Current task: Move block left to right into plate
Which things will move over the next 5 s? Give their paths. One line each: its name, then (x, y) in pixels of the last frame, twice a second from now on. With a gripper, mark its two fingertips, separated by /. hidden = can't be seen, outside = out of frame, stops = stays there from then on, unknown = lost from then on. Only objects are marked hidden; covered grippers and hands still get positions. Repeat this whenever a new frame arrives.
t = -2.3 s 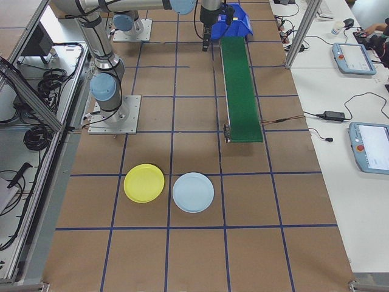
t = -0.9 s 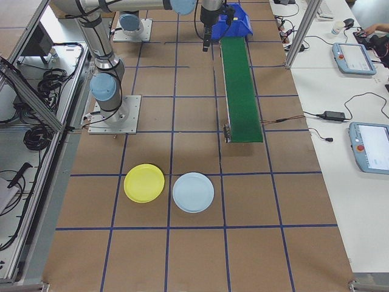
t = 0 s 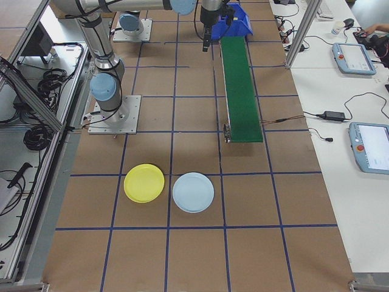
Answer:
purple block: hidden hidden hidden hidden hidden hidden hidden (232, 34) (232, 37) (232, 41) (233, 45)
right gripper: outside outside outside (233, 7)/(233, 3) (231, 11)/(231, 7) (230, 15)/(230, 11) (230, 22)/(230, 18) (231, 32)/(231, 27) (232, 23)/(232, 19) (232, 11)/(232, 7) (233, 7)/(233, 4)

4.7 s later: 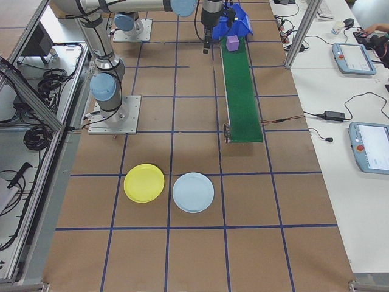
purple block: (232, 43) (233, 47) (234, 51) (234, 55) (234, 59) (235, 63) (235, 68) hidden hidden hidden hidden
yellow block: hidden hidden hidden hidden (234, 16) (234, 18) (233, 20) (235, 27) (237, 37) (238, 44) (238, 48)
left gripper: (205, 53)/(206, 49) (206, 57)/(207, 53) (210, 65)/(211, 60) (223, 82)/(224, 77) (236, 99)/(237, 94) (241, 107)/(243, 102) (243, 111)/(247, 106) (245, 112)/(250, 108) (248, 113)/(253, 108) (247, 110)/(254, 107) (241, 101)/(252, 102)
right gripper: (232, 5)/(232, 2) (234, 9)/(234, 5) (235, 12)/(236, 8) (234, 14)/(235, 10) (233, 17)/(234, 13) (233, 19)/(233, 14) (233, 20)/(233, 15) (232, 19)/(232, 14) (231, 17)/(231, 13) (230, 16)/(230, 12) outside

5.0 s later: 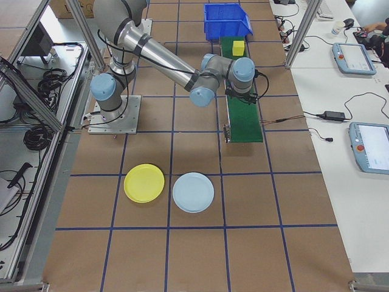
purple block: hidden hidden hidden hidden (241, 105) (233, 120) (226, 135) (217, 152) (198, 178) (188, 189) (183, 191)
yellow block: (238, 48) (239, 52) (240, 56) (240, 60) (241, 63) (241, 68) (242, 72) (243, 76) (243, 80) (244, 85) (245, 89)
left gripper: (241, 101)/(252, 102) (238, 100)/(250, 100) (236, 99)/(248, 100) (235, 101)/(248, 101) (235, 103)/(247, 103) (227, 118)/(240, 118) (220, 132)/(233, 133) (212, 149)/(223, 150) (201, 182)/(200, 174) (206, 185)/(202, 175) (217, 167)/(217, 159)

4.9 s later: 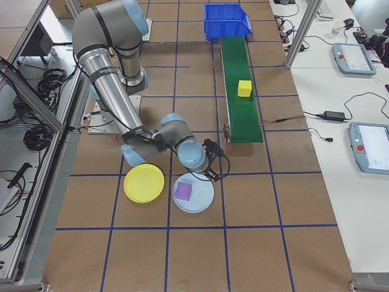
yellow block: (244, 88) (245, 92) (246, 97) (248, 102) (249, 106) (250, 111) (250, 115) (247, 118) hidden hidden hidden
left gripper: (215, 179)/(210, 169) (224, 135)/(234, 133) (229, 124)/(241, 123) (232, 119)/(246, 116) (236, 116)/(249, 114) (239, 117)/(253, 115) (241, 117)/(255, 116) (240, 119)/(253, 117) (239, 120)/(253, 118) stops

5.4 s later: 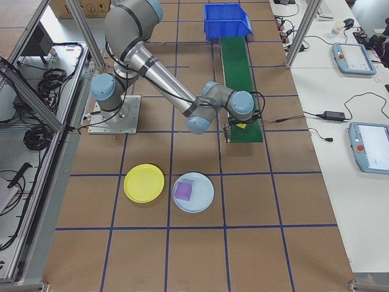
yellow block: (242, 121) (240, 123) (241, 125) (235, 130) (222, 139) (195, 160) (167, 174) (150, 177) (147, 176) stops
left gripper: (236, 121)/(249, 120) (234, 121)/(247, 121) (234, 123)/(248, 122) (228, 127)/(242, 127) (215, 134)/(229, 137) (190, 155)/(203, 158) (166, 176)/(171, 172) (152, 186)/(151, 174) (145, 187)/(147, 172) (152, 189)/(153, 176) (167, 179)/(167, 171)

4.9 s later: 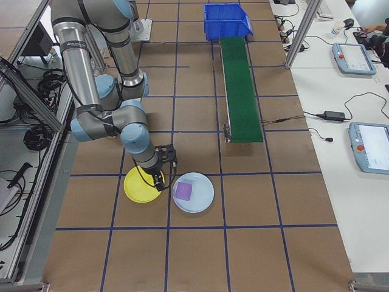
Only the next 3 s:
left gripper: (160, 190)/(160, 181) (185, 151)/(186, 146) (194, 113)/(195, 108) (200, 74)/(201, 70) (205, 57)/(205, 53) (207, 56)/(208, 52) (209, 55)/(210, 51)

